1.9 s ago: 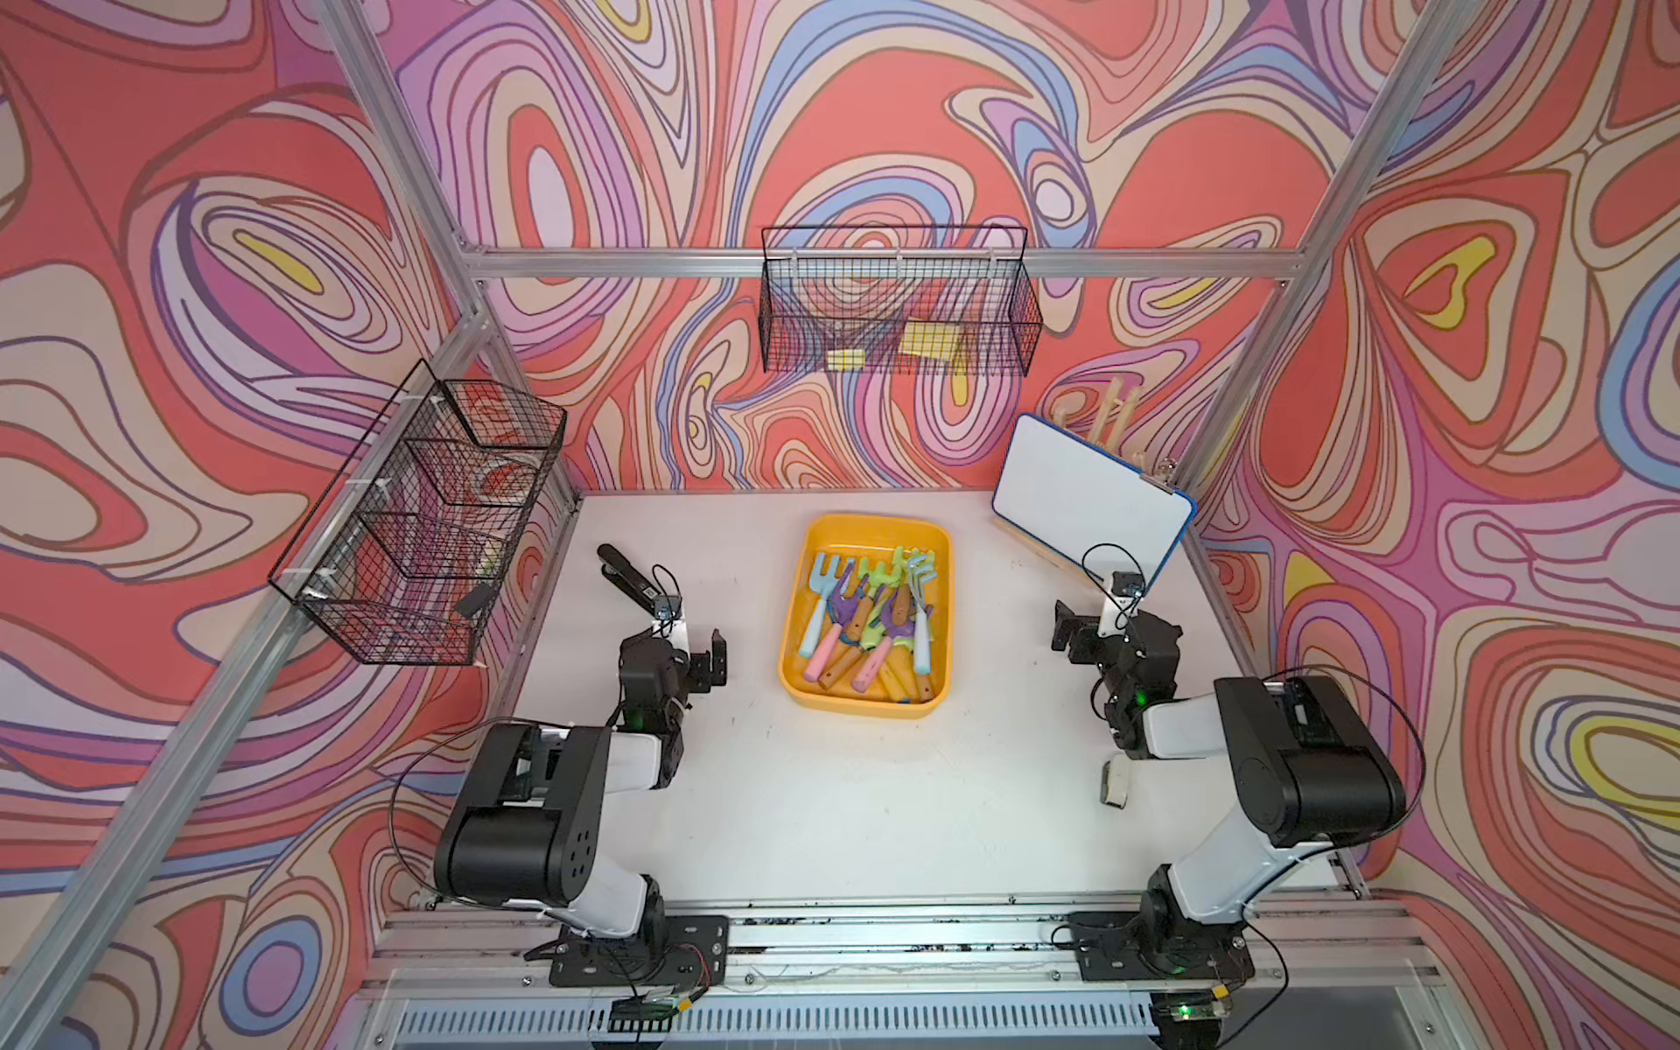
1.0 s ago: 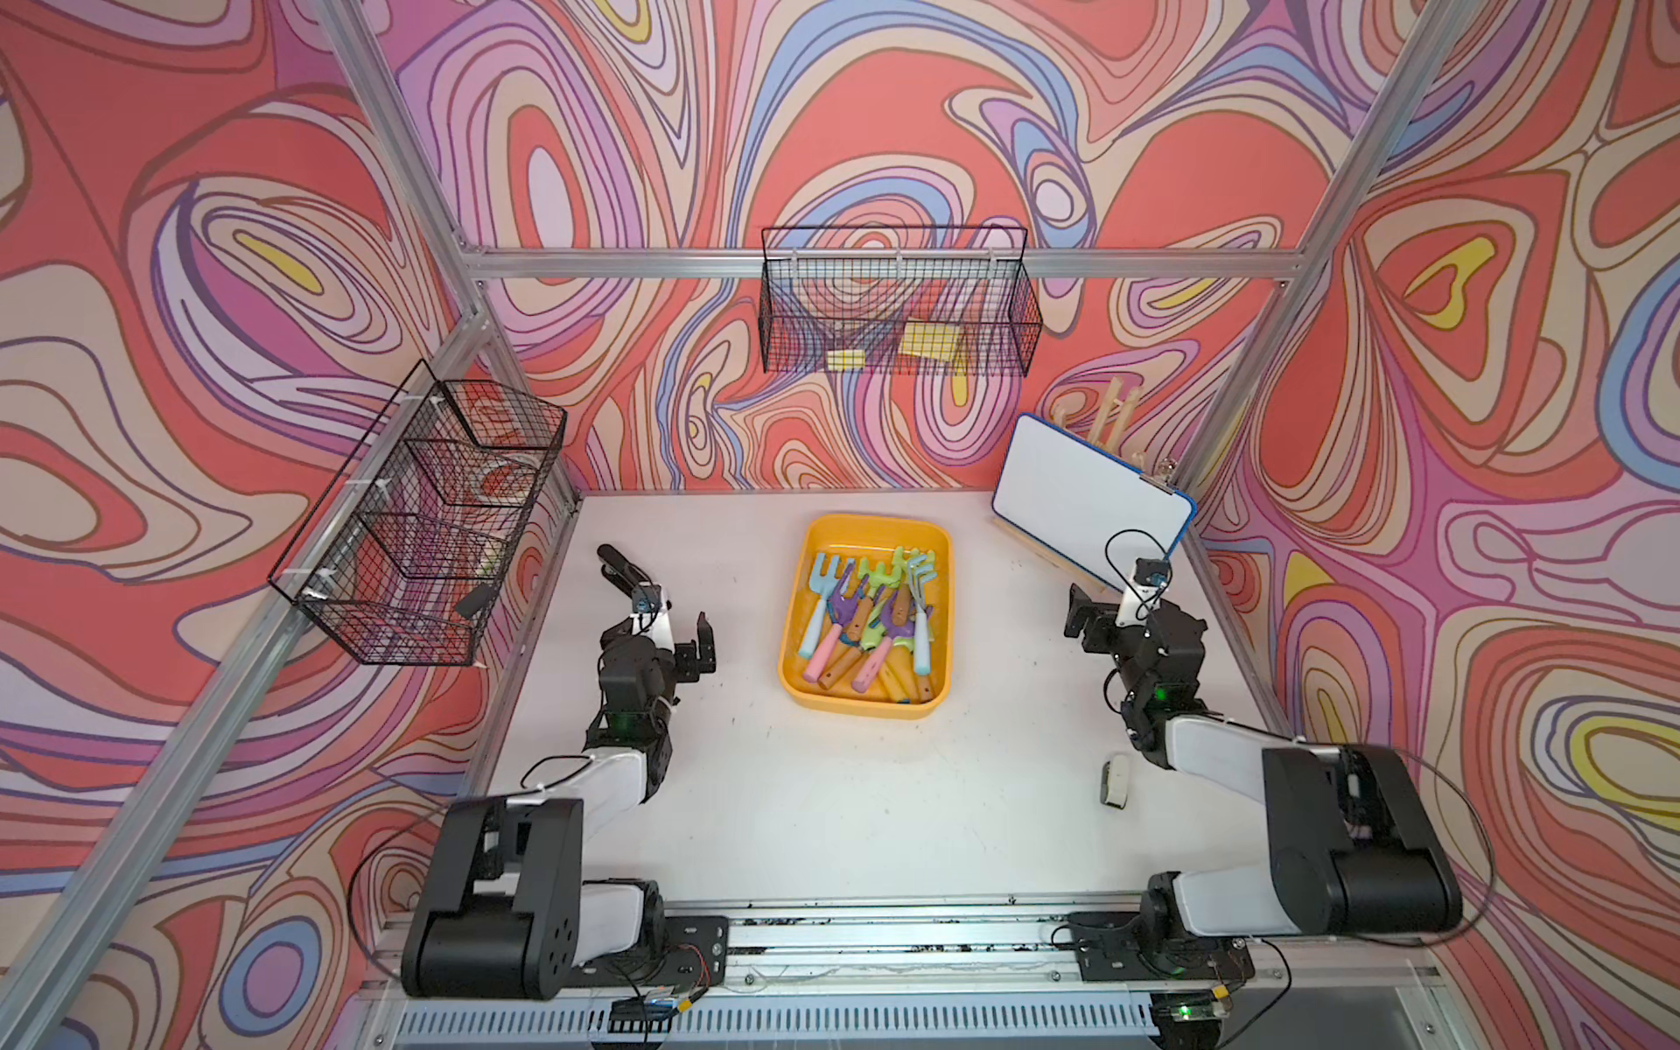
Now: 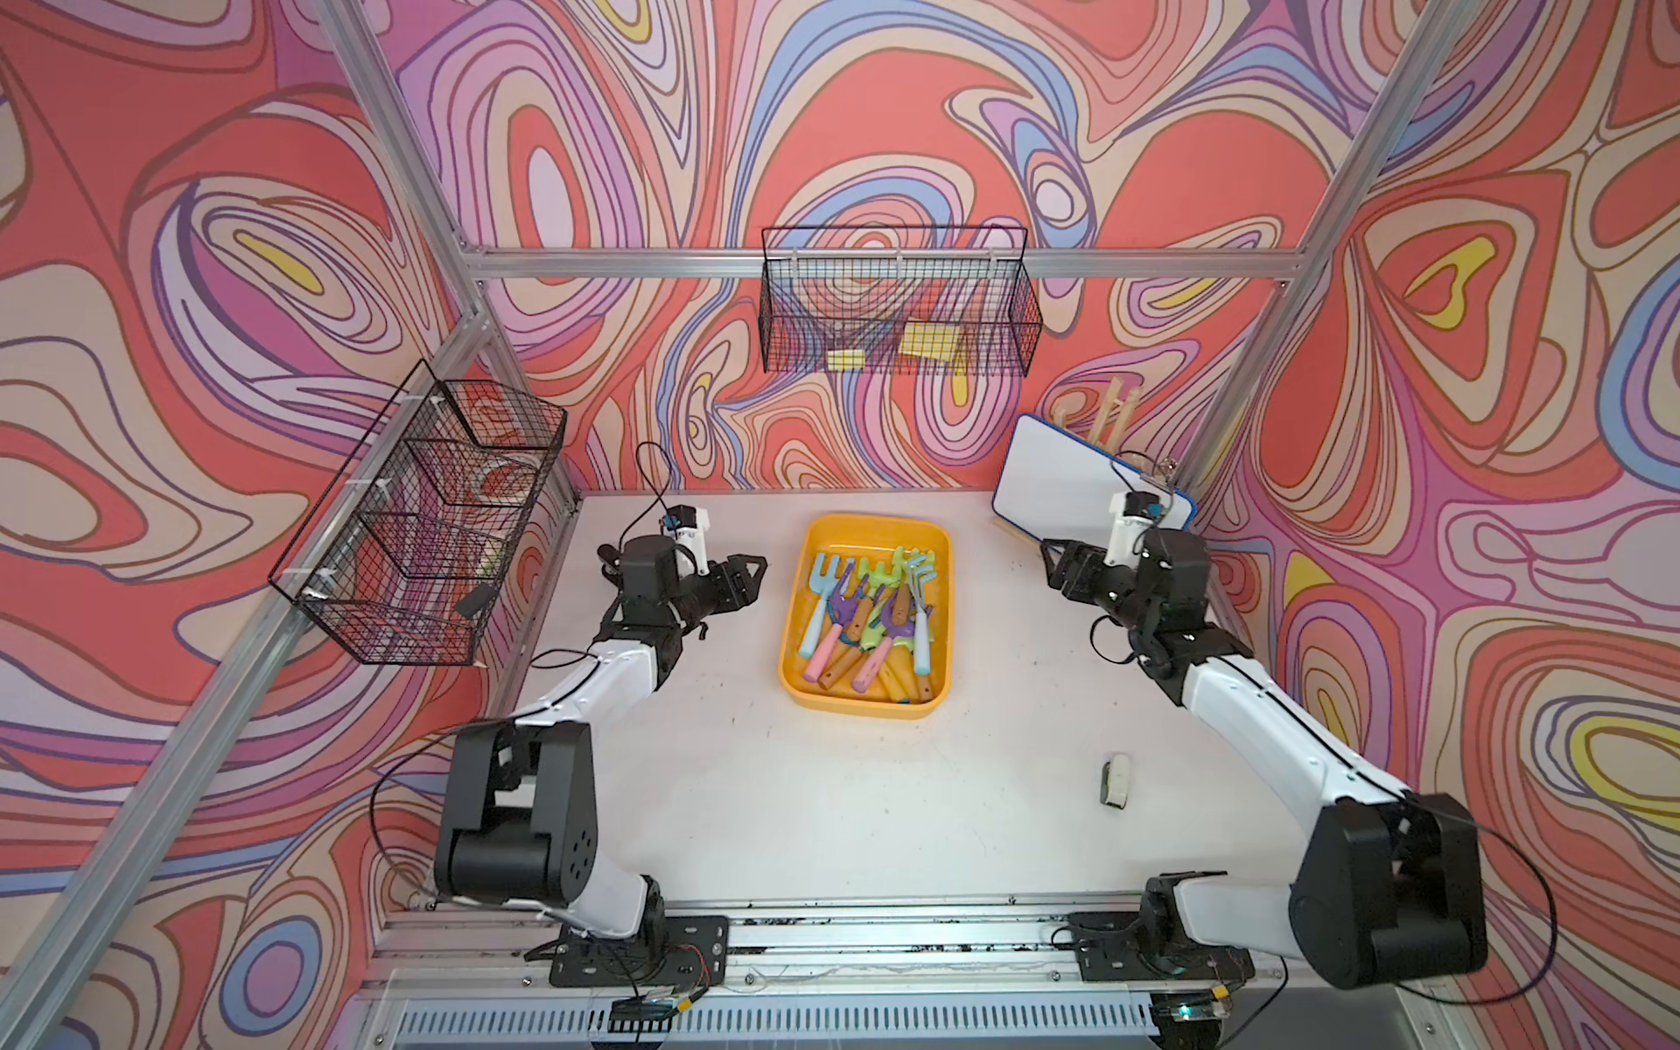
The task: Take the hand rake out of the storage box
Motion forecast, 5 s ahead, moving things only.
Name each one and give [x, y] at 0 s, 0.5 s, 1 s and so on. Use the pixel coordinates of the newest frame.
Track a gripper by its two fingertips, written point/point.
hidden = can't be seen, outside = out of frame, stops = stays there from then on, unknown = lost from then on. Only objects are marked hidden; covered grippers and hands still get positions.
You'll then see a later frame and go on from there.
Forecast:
yellow storage box: [869, 612] [869, 612] [871, 613] [877, 621] [890, 638] stops
purple rake with pink handle: [887, 640] [887, 640] [887, 640] [896, 650] [908, 669] stops
robot's left gripper: [735, 569]/[766, 563] [784, 595]/[814, 595] [781, 628]/[800, 629] [798, 644]/[804, 644] [783, 668]/[821, 670] [781, 633]/[816, 638] [782, 647]/[815, 653] stops
robot's right gripper: [1042, 543]/[1080, 552] [983, 570]/[1015, 572] [964, 576]/[997, 575] [961, 579]/[993, 578] [943, 576]/[980, 572] [922, 581]/[958, 575] [900, 611]/[929, 603] [900, 622]/[929, 614] [906, 632]/[933, 624] stops

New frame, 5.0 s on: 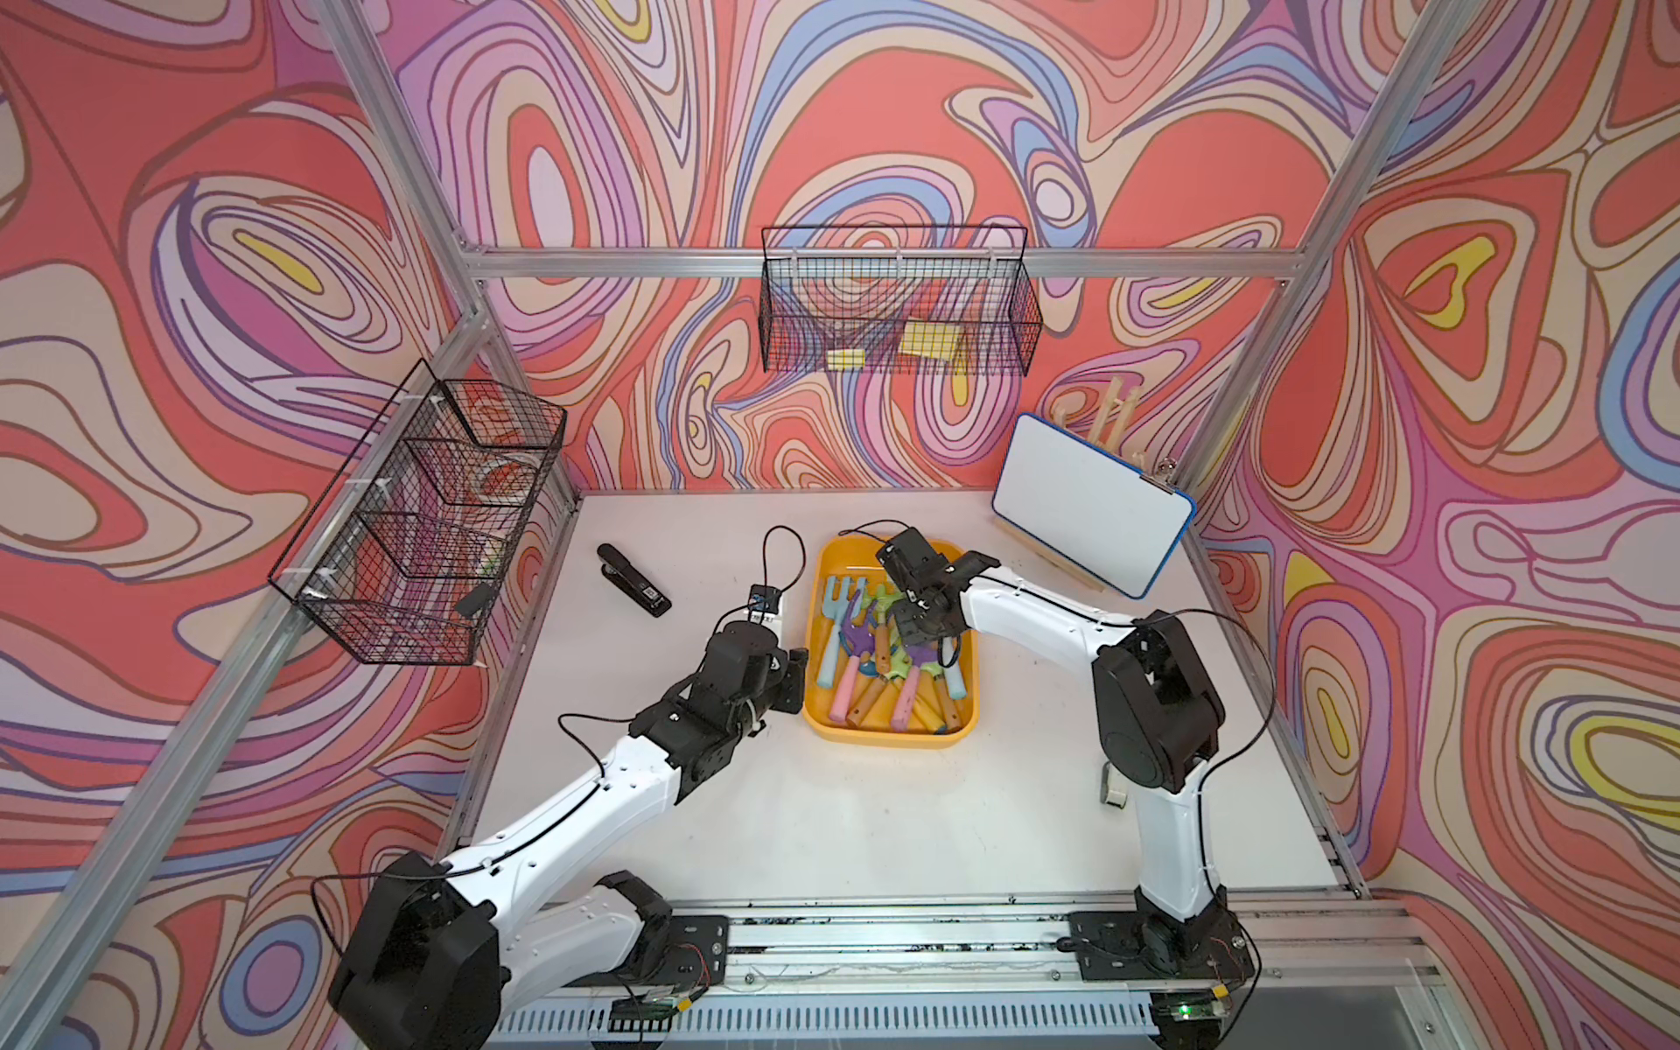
green rake with wooden handle: [913, 606] [929, 593] [954, 586] [990, 599] [1003, 618] stops
robot's left gripper: [776, 649]/[807, 654] [776, 647]/[805, 652] [775, 644]/[803, 649] [779, 646]/[808, 651] [786, 643]/[817, 649] [790, 646]/[821, 652] [792, 645]/[823, 652] [800, 638]/[837, 645] [837, 634]/[868, 641] [862, 636]/[888, 642] [866, 636]/[893, 643]
robot's right gripper: [919, 625]/[934, 621] [931, 613]/[947, 609] [967, 604]/[985, 601] [1006, 627]/[1023, 625] [1008, 649]/[1024, 648] [1005, 654]/[1021, 653] [1002, 658]/[1018, 657] [996, 654]/[1031, 652] [1007, 625]/[1045, 625] stops

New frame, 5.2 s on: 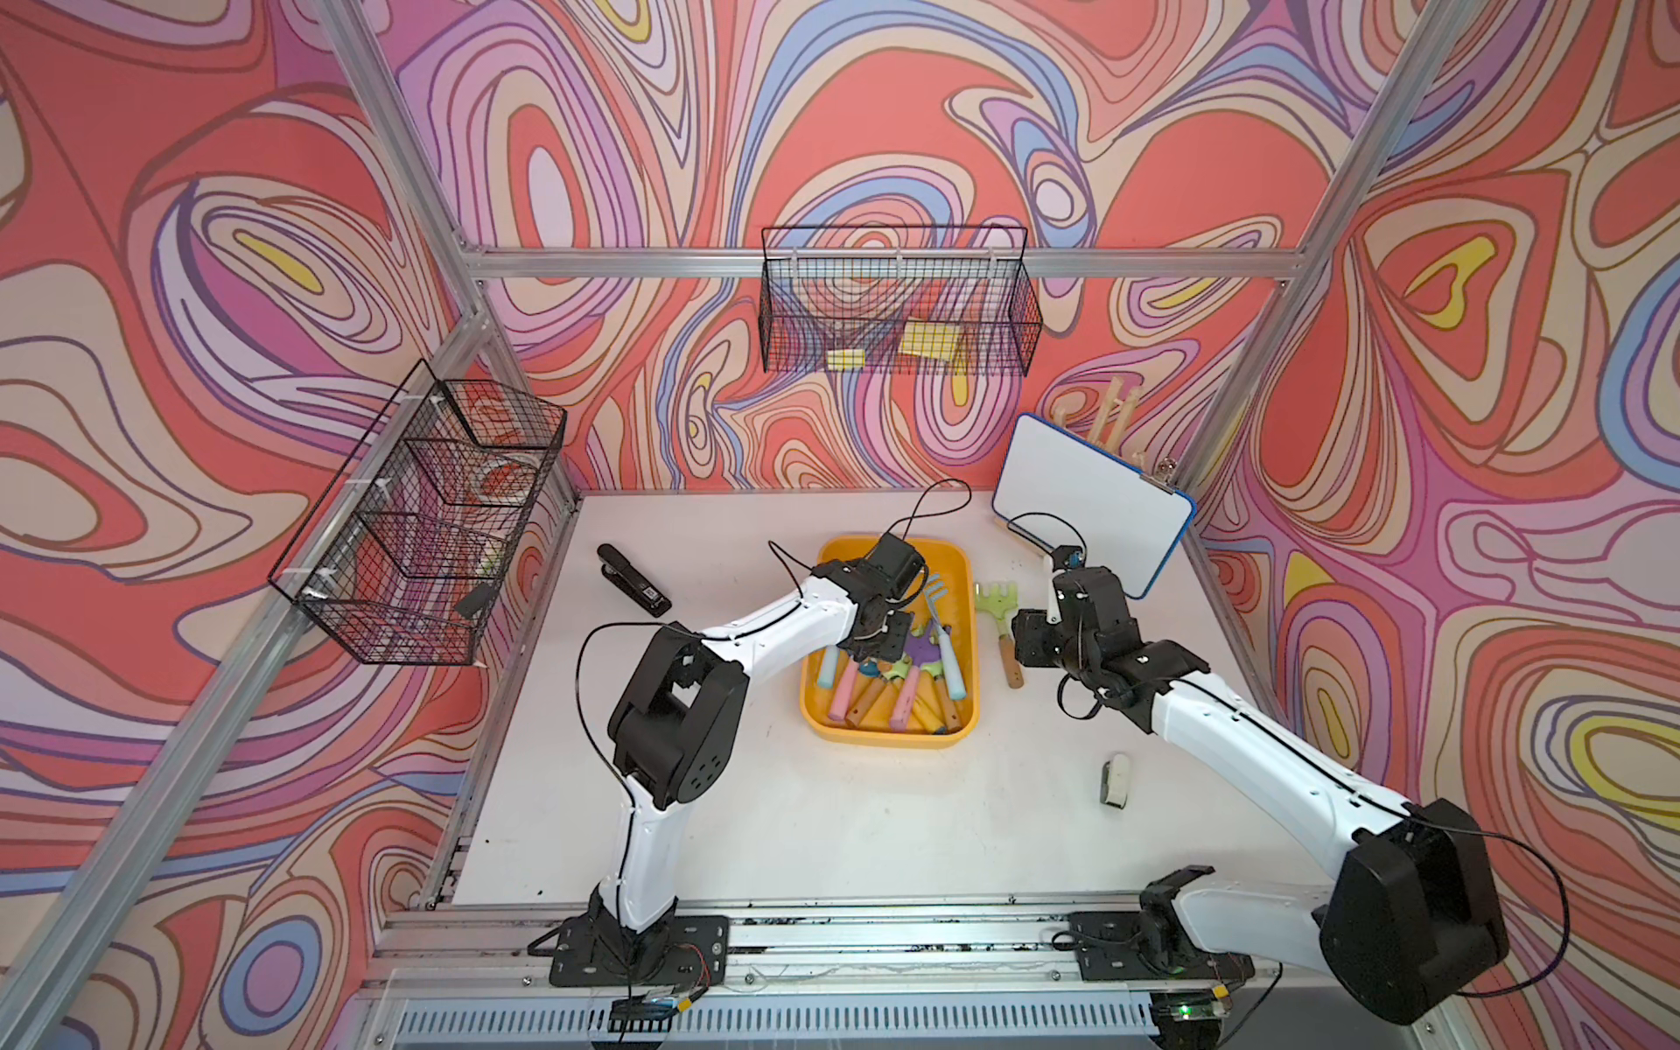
green rake with wooden handle: [885, 627] [885, 627] [885, 627] [884, 626] [879, 617] [860, 605] [819, 596] [781, 603] [763, 610] stops
robot's left gripper: [866, 640]/[892, 646] [874, 643]/[899, 649] [873, 646]/[895, 652] [873, 645]/[887, 649] [865, 633]/[879, 638] [854, 612]/[870, 617] [807, 611]/[823, 614] [752, 622]/[768, 624] [755, 627]/[770, 629] stops

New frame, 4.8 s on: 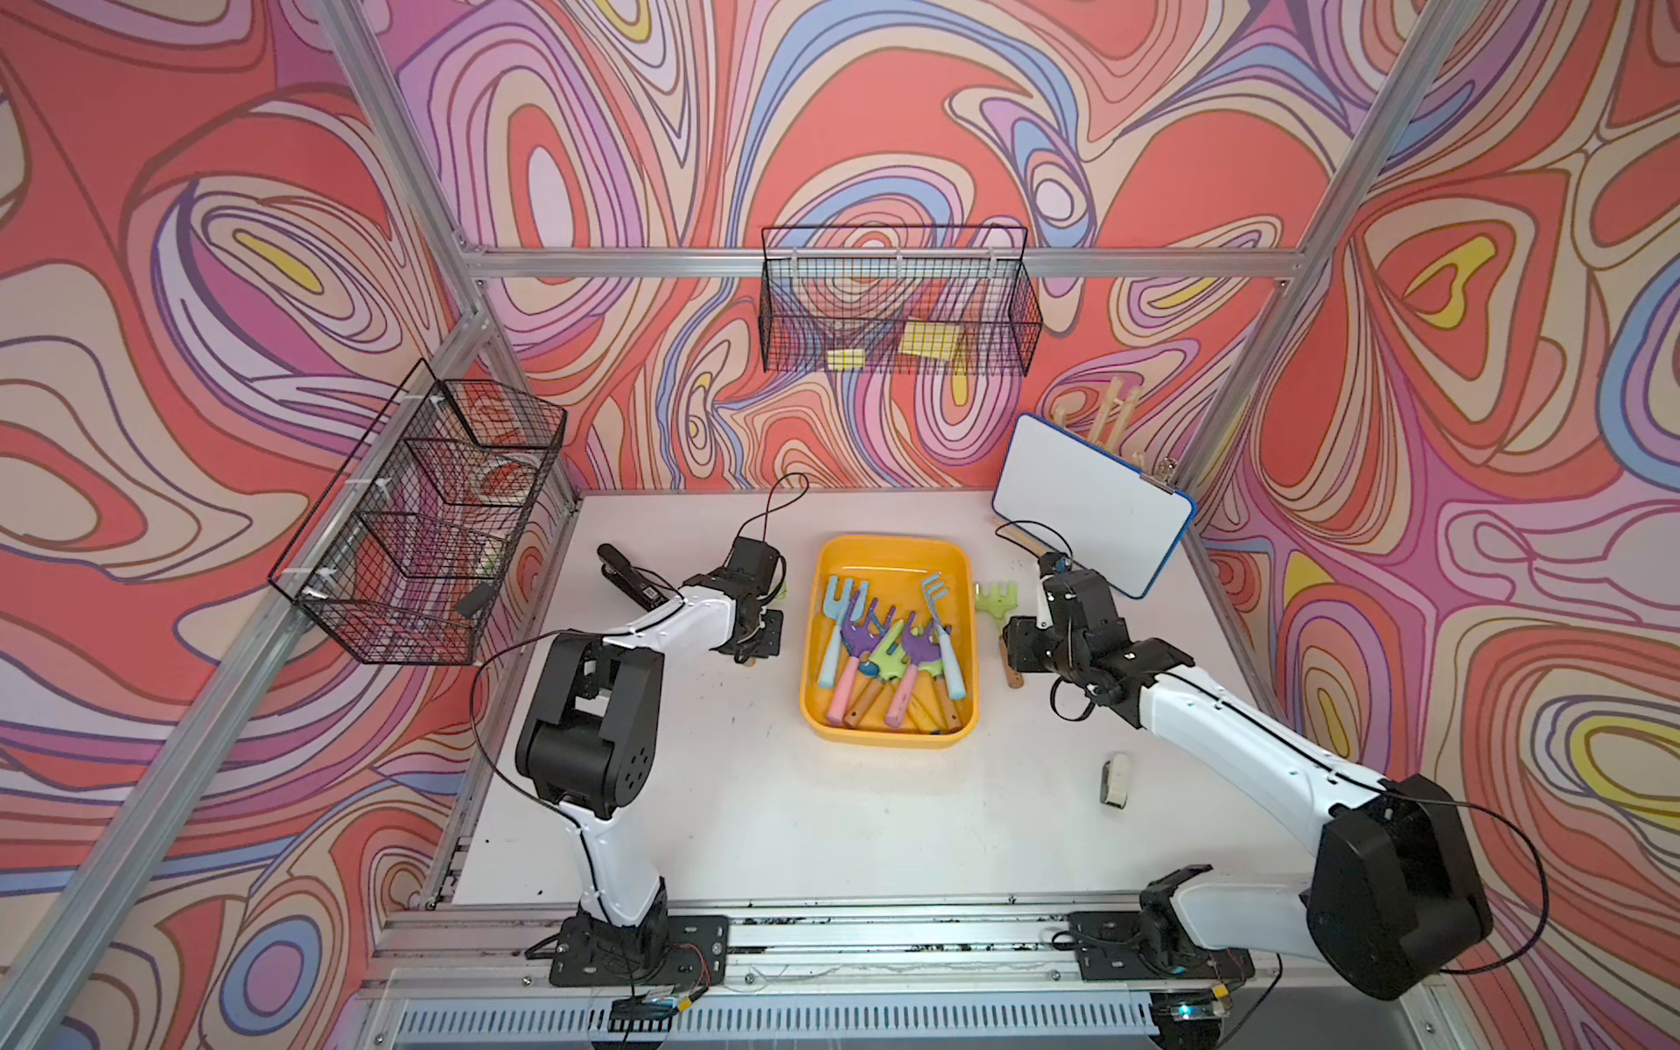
robot's left gripper: [747, 641]/[761, 642] [752, 639]/[767, 640] [745, 641]/[770, 642] [739, 620]/[781, 621] [756, 626]/[796, 628] [755, 609]/[795, 612] [754, 607]/[794, 609] [759, 609]/[798, 611] stops
robot's right gripper: [1005, 632]/[1036, 633] [1004, 632]/[1035, 633] [1001, 632]/[1031, 632] [985, 624]/[1018, 623] [939, 613]/[968, 608] [924, 637]/[949, 630] [936, 657]/[958, 651] [936, 663]/[957, 656] [937, 663]/[952, 658] [938, 638]/[954, 633] [959, 619]/[975, 615]

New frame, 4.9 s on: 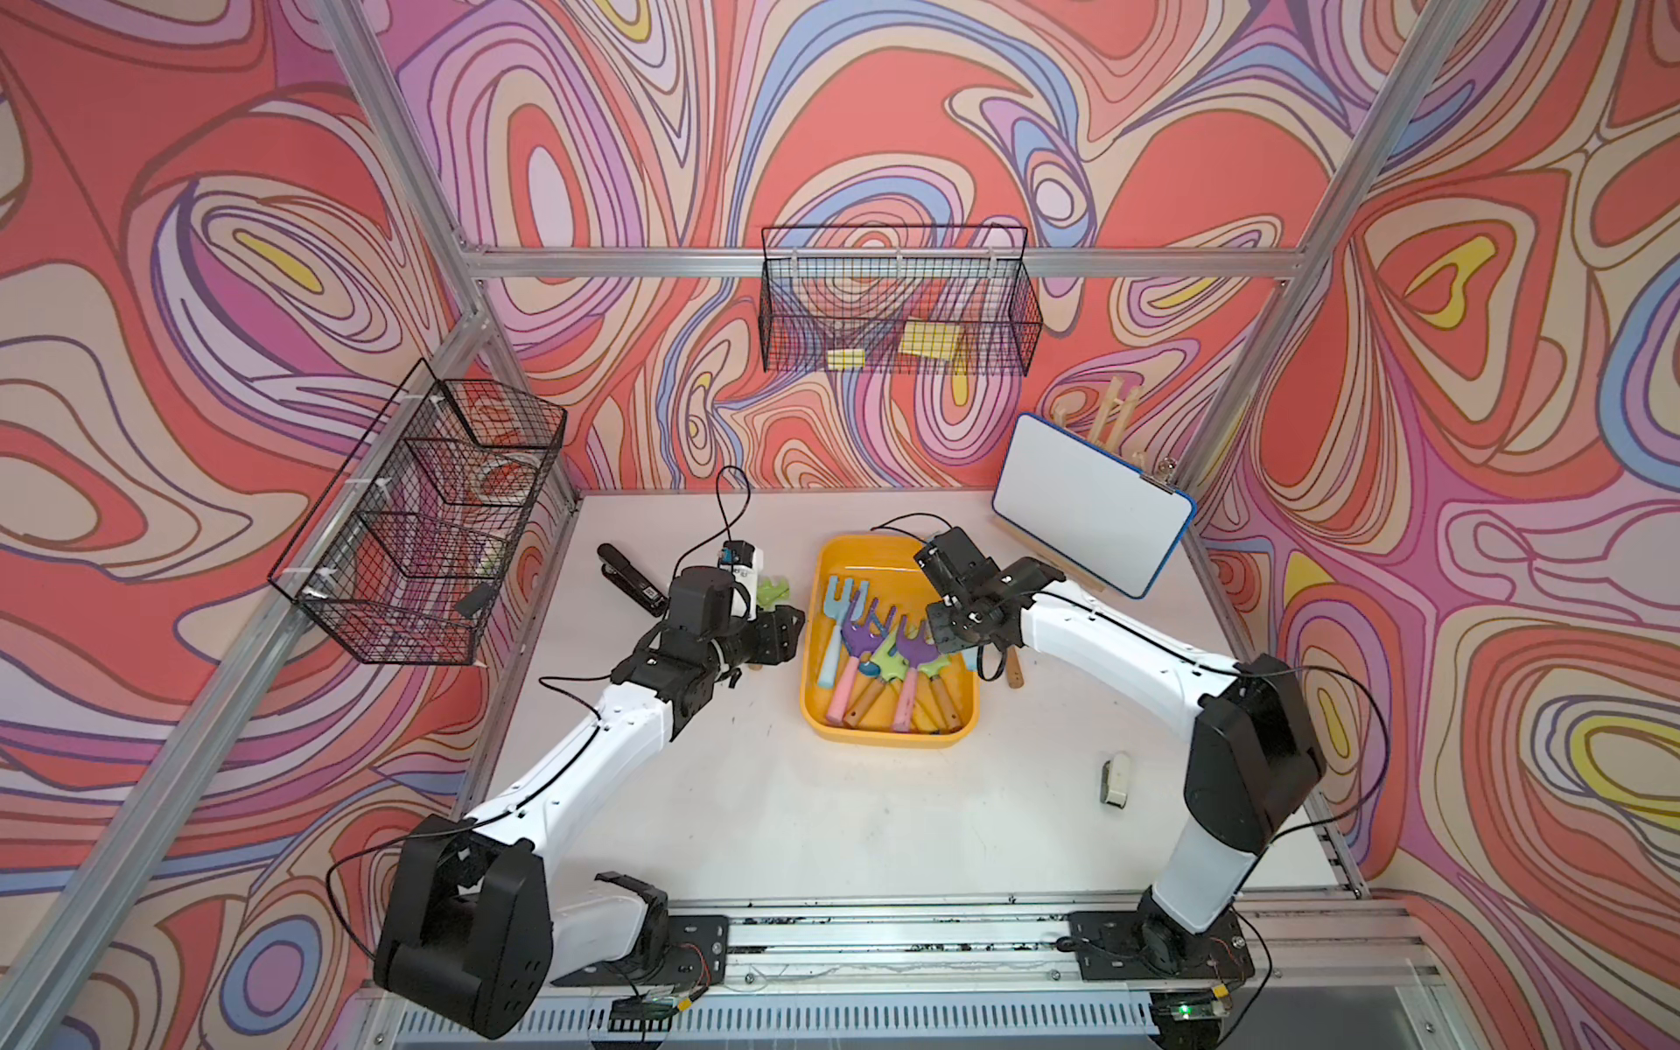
light blue hand rake: [958, 614] [985, 611] [1014, 622] [1037, 634] stops
robot's left gripper: [765, 616]/[804, 618] [766, 618]/[804, 620] [766, 624]/[805, 625] [766, 624]/[805, 626] [766, 625]/[804, 627] [766, 626]/[804, 628] [766, 624]/[804, 626] [775, 620]/[815, 623] [840, 631]/[878, 641] [879, 664]/[916, 679] [887, 669]/[924, 684]
robot's right gripper: [951, 627]/[967, 623] [991, 617]/[1008, 613] [1030, 632]/[1047, 628] [1050, 642]/[1067, 638] [1050, 652]/[1065, 648] [1044, 659]/[1060, 655] [1037, 663]/[1063, 656] [1026, 632]/[1072, 627] [1018, 613]/[1066, 611] [1033, 603]/[1082, 602] [1039, 604]/[1089, 603]

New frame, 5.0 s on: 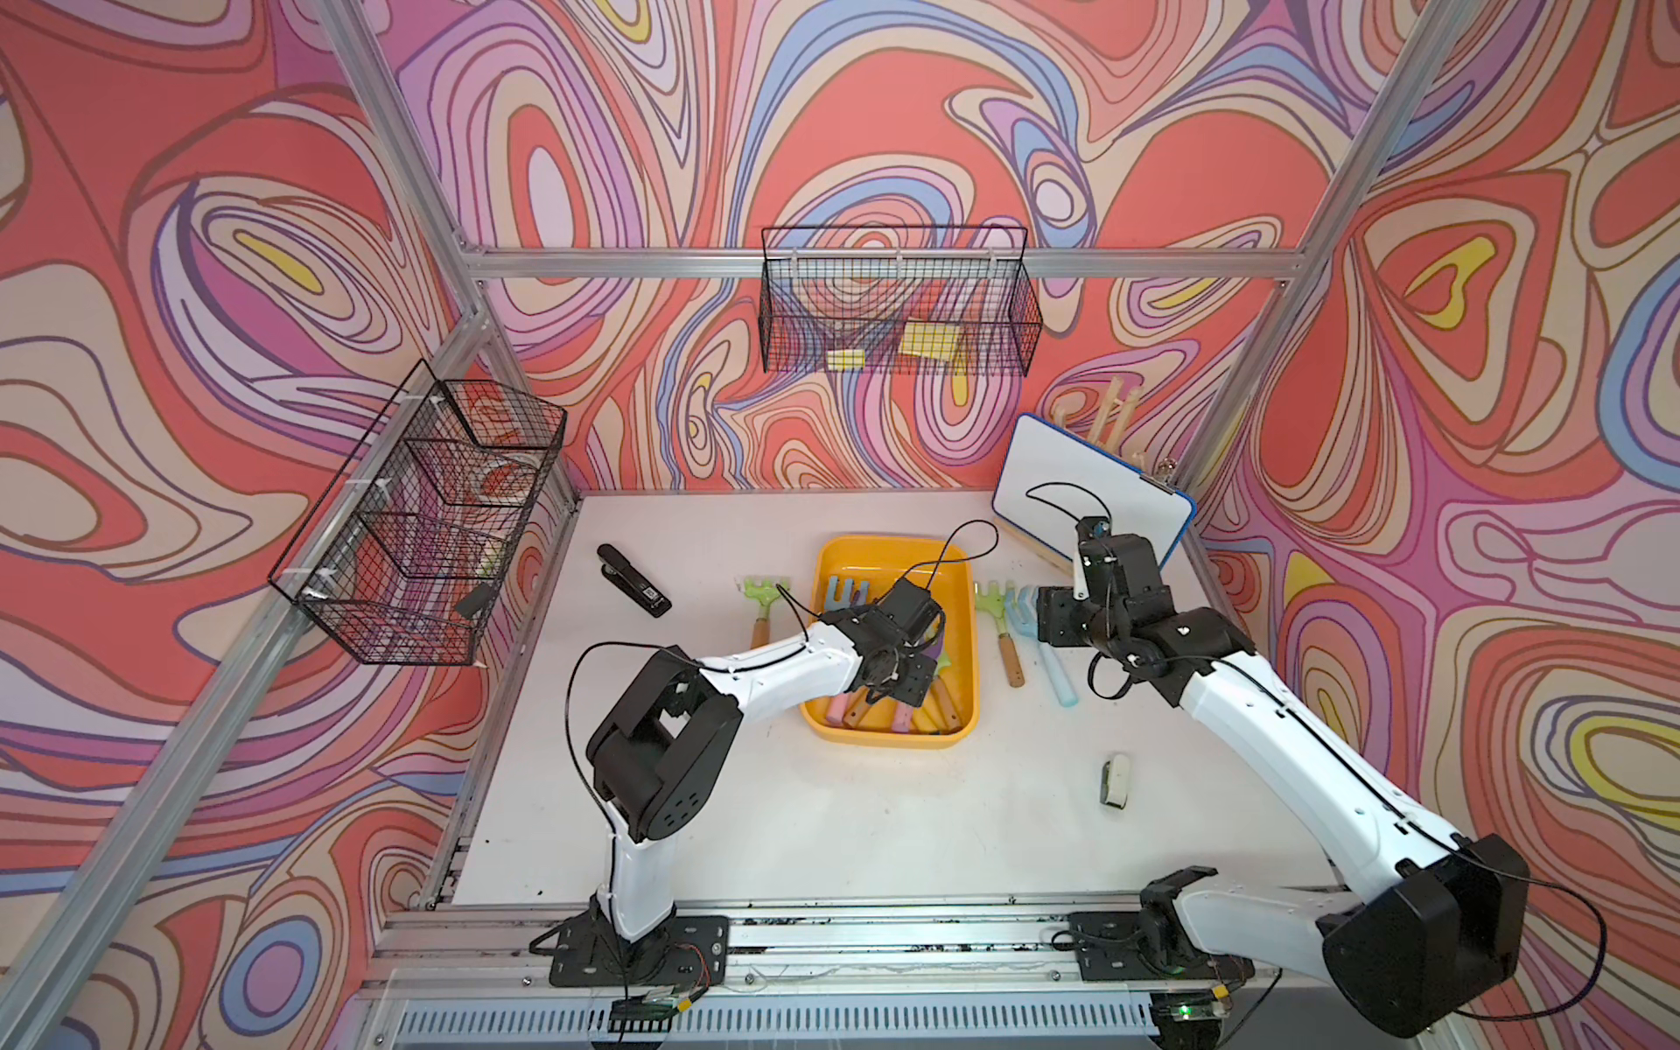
purple rake with pink handle: [913, 672] [913, 672] [908, 672] [906, 672] [906, 672] [904, 672] [898, 670] [873, 637] [812, 600] [747, 597] [731, 607]
robot's left gripper: [887, 669]/[924, 684] [892, 676]/[923, 690] [896, 676]/[914, 683] [891, 644]/[907, 651] [885, 652]/[919, 667] [884, 676]/[910, 689] [891, 673]/[901, 678] [878, 640]/[888, 645] [793, 594]/[804, 596] [729, 600]/[741, 602] [704, 612]/[715, 613]

